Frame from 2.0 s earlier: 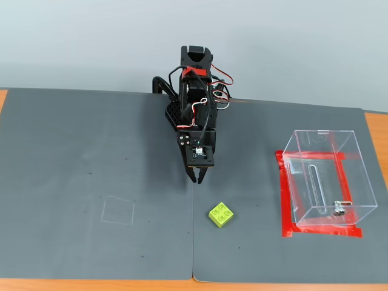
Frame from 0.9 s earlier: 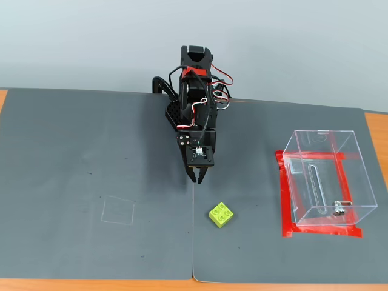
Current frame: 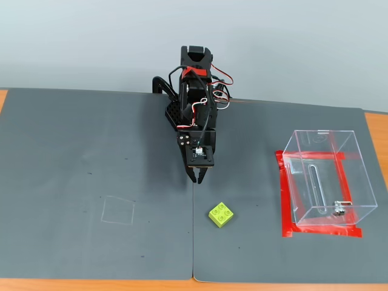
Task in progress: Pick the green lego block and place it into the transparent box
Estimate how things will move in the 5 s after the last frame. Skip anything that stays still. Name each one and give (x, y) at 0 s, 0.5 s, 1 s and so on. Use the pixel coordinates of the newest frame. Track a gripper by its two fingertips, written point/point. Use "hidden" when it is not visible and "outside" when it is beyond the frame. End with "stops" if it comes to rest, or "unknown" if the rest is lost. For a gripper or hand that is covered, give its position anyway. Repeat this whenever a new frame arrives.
gripper: (195, 183)/(195, 183) (195, 183)/(195, 183) (195, 183)/(195, 183) (196, 181)/(196, 181) (197, 181)/(197, 181) (211, 185)/(192, 190) (211, 195)/(194, 204) (219, 198)/(202, 209) (218, 195)/(195, 211) (222, 201)/(200, 218) (225, 207)/(204, 225)

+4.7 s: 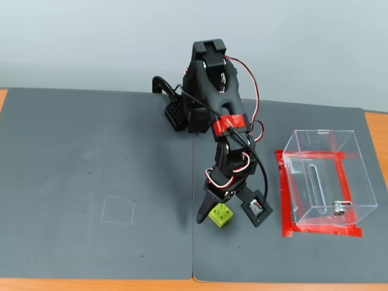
green lego block: (221, 215) (220, 215) (220, 216) (222, 214) (222, 213) (228, 210) (258, 193) (287, 175) (319, 159) (335, 153) (333, 179)
gripper: (225, 201)/(204, 220) (225, 210)/(204, 228) (225, 210)/(205, 228) (226, 210)/(211, 224) (227, 209)/(220, 216) (231, 209)/(224, 216) (260, 199)/(255, 206) (286, 179)/(283, 187) (320, 154)/(320, 162) (333, 153)/(336, 161) (334, 152)/(339, 166)

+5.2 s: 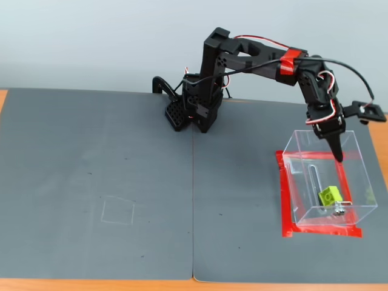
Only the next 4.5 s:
green lego block: (330, 196) (337, 195) (341, 194) stops
gripper: (335, 150)/(338, 160) (320, 150)/(320, 150) (266, 161)/(266, 161) (227, 169)/(226, 169) (204, 176)/(204, 176) (197, 178)/(196, 178) (194, 183)/(194, 183) (186, 183)/(186, 183) stops

